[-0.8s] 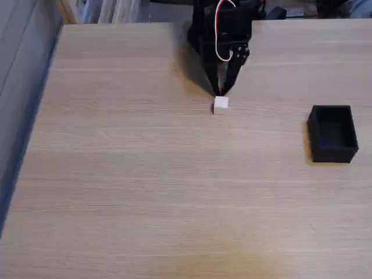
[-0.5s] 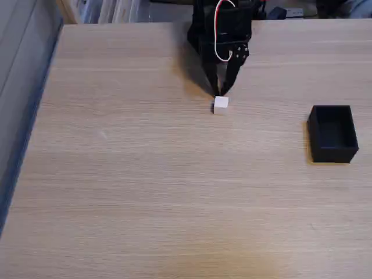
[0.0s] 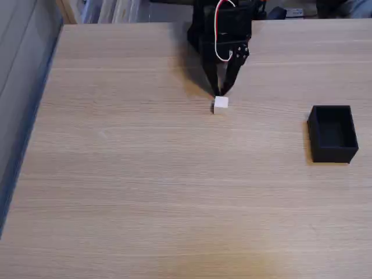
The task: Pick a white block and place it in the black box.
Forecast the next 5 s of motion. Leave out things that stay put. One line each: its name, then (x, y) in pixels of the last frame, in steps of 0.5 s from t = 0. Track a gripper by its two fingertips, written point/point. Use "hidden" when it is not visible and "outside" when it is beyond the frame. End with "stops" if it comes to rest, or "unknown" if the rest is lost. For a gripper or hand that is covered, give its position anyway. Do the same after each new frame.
gripper: (221, 95)/(221, 95) (220, 96)/(220, 96) (219, 96)/(219, 96) (219, 96)/(219, 96) (218, 97)/(228, 96) (216, 99)/(236, 97) (214, 89)/(234, 86) (211, 86)/(231, 82) (214, 95)/(235, 91) (214, 100)/(235, 97) (214, 106)/(235, 104)

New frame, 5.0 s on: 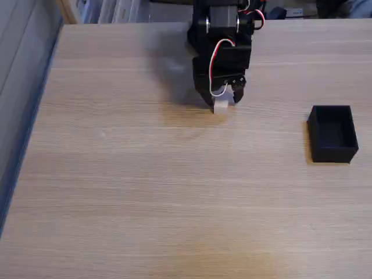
white block: (221, 105) (221, 105) (230, 100) (265, 93) (319, 99) (331, 123) (333, 138) stops
gripper: (214, 106)/(235, 104) (214, 108)/(231, 107) (212, 108)/(221, 106) (265, 97)/(272, 93) (323, 108)/(328, 102) (333, 138)/(339, 132) (322, 135)/(332, 127) (304, 112)/(311, 108) (247, 106)/(247, 106) (229, 97)/(229, 97) (226, 95)/(226, 95)

